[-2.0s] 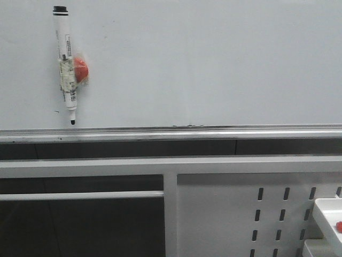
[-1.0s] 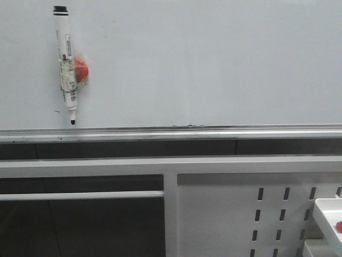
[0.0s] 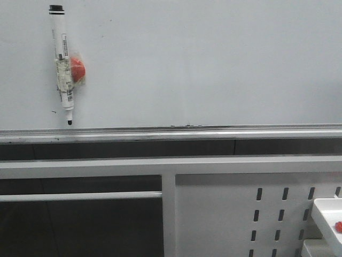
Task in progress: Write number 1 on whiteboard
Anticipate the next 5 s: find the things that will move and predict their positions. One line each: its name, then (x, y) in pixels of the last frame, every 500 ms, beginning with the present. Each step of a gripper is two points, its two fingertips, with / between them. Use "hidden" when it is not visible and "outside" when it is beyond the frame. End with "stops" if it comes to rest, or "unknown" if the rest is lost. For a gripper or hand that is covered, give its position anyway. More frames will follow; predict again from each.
white marker with red magnet: (67, 65) (67, 65) (67, 65) (67, 65) (67, 65) (67, 65) (66, 66) (64, 65) (108, 41) (135, 27) (136, 29)
left gripper: outside outside (4, 70)/(1, 64) (47, 84)/(43, 77) (73, 78)/(66, 73) (97, 75)/(97, 84) (97, 66)/(94, 78) (90, 62)/(82, 68) (117, 49)/(112, 45) (131, 43)/(128, 30) (125, 50)/(124, 29)

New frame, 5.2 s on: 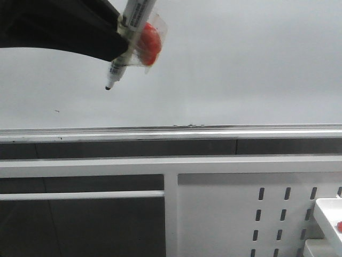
white marker with red magnet: (137, 29) (136, 32) hidden hidden hidden (184, 1) (184, 1) hidden hidden hidden hidden

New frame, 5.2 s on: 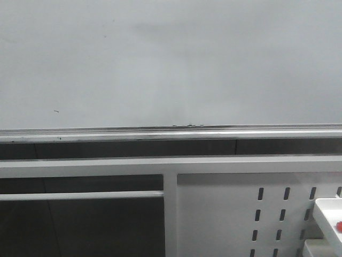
white marker with red magnet: hidden (200, 0) hidden hidden (205, 53) (177, 36) (124, 17) hidden hidden hidden hidden

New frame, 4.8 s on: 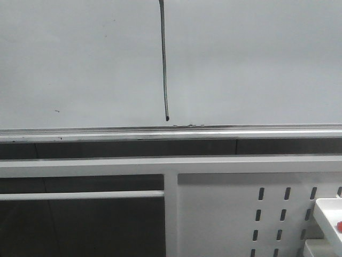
white marker with red magnet: hidden hidden hidden hidden hidden (52, 6) (88, 5) (95, 7) (98, 9) (94, 11) (94, 11)
left gripper: outside outside outside outside outside (65, 9)/(57, 9) (102, 8)/(94, 9) (109, 18)/(100, 17) (115, 22)/(102, 22) (113, 8)/(96, 9) outside

